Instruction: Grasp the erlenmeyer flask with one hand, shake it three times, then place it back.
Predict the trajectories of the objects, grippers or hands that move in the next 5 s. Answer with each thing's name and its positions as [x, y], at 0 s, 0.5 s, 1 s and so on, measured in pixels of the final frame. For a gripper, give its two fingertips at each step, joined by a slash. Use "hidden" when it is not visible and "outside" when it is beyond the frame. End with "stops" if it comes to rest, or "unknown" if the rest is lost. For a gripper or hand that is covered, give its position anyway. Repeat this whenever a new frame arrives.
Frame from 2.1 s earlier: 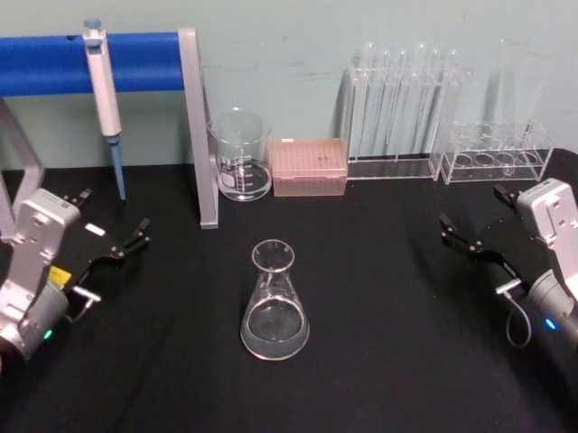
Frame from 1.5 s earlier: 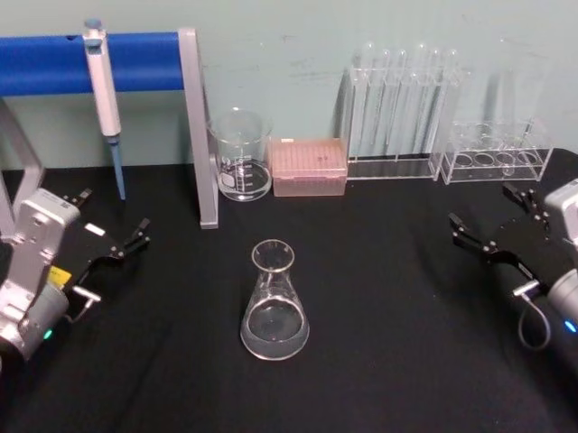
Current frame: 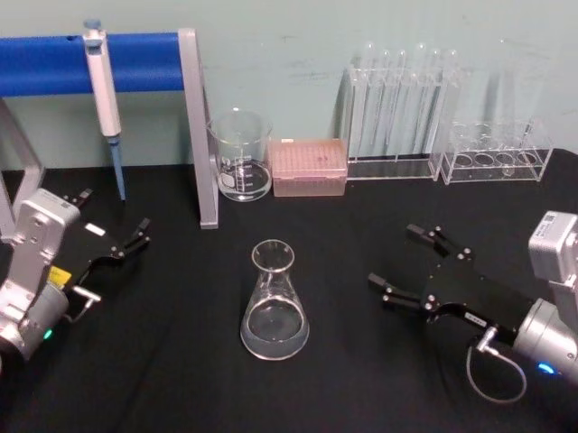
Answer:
robot's right gripper: [376, 279]/[412, 232] [346, 292]/[377, 243] [321, 290]/[350, 243] [296, 293]/[321, 245] [273, 294]/[295, 245] [262, 291]/[283, 241] [256, 292]/[276, 243] [256, 292]/[276, 243] [256, 292]/[276, 243] [257, 285]/[272, 249] [261, 278]/[270, 255]

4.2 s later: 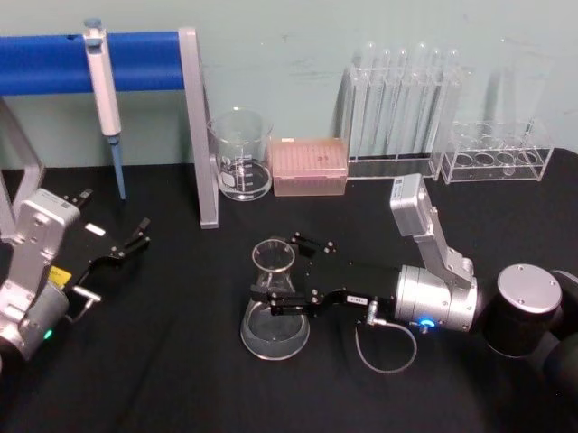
glass erlenmeyer flask: [275, 304] [275, 304] [275, 303] [282, 283] [296, 209] [313, 181] [319, 168] [285, 187] [221, 218] [252, 203] [365, 172]
robot's right gripper: [256, 291]/[275, 244] [260, 279]/[270, 253] [261, 278]/[270, 255] [269, 255]/[280, 233] [286, 172]/[303, 152] [312, 125]/[335, 109] [319, 129]/[342, 115] [280, 147]/[302, 130] [200, 186]/[218, 163] [230, 170]/[249, 149] [369, 129]/[392, 116]

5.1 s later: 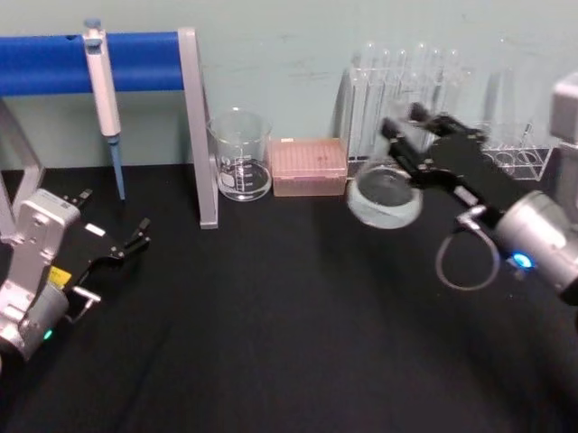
glass erlenmeyer flask: [391, 166] [395, 170] [372, 180] [260, 213] [246, 214] [334, 188] [439, 180] [445, 186] [387, 194] [310, 202] [281, 208]
robot's right gripper: [395, 126]/[419, 114] [444, 124]/[471, 114] [369, 141]/[393, 128] [246, 175]/[265, 156] [224, 181]/[243, 161] [329, 146]/[352, 131] [456, 142]/[482, 131] [470, 147]/[497, 137] [383, 154]/[406, 140] [292, 167]/[312, 150] [267, 171]/[285, 152]

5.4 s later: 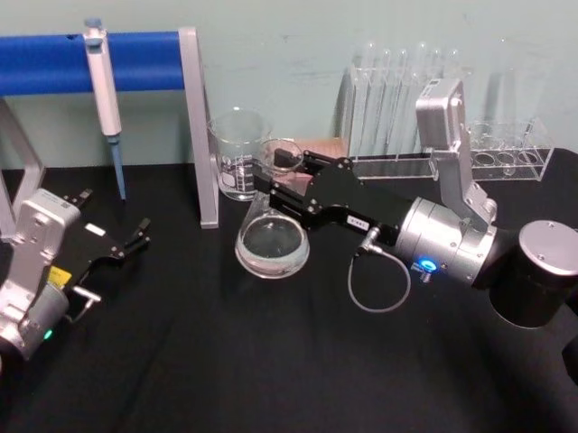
glass erlenmeyer flask: [275, 214] [277, 228] [281, 245] [284, 263] [284, 280] [284, 287] [284, 292] stops
robot's right gripper: [263, 178]/[280, 159] [265, 192]/[281, 174] [266, 210]/[282, 191] [272, 230]/[286, 211] [268, 249]/[281, 229] [268, 256]/[281, 236] [268, 262]/[281, 243] [268, 265]/[281, 246] [267, 266]/[280, 247] [268, 266]/[280, 248] [265, 275]/[283, 247]

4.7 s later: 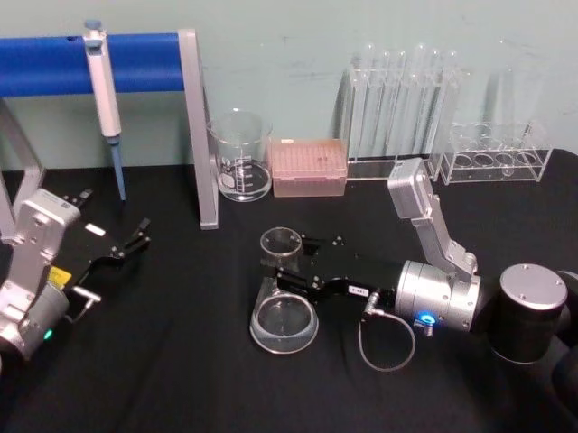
robot's right gripper: [268, 267]/[280, 248] [263, 278]/[286, 242] [261, 280]/[288, 238] [262, 281]/[289, 240] [278, 296]/[304, 254] [324, 269]/[353, 231] [369, 200]/[411, 170] [366, 223]/[413, 199] [360, 248]/[406, 226] stops

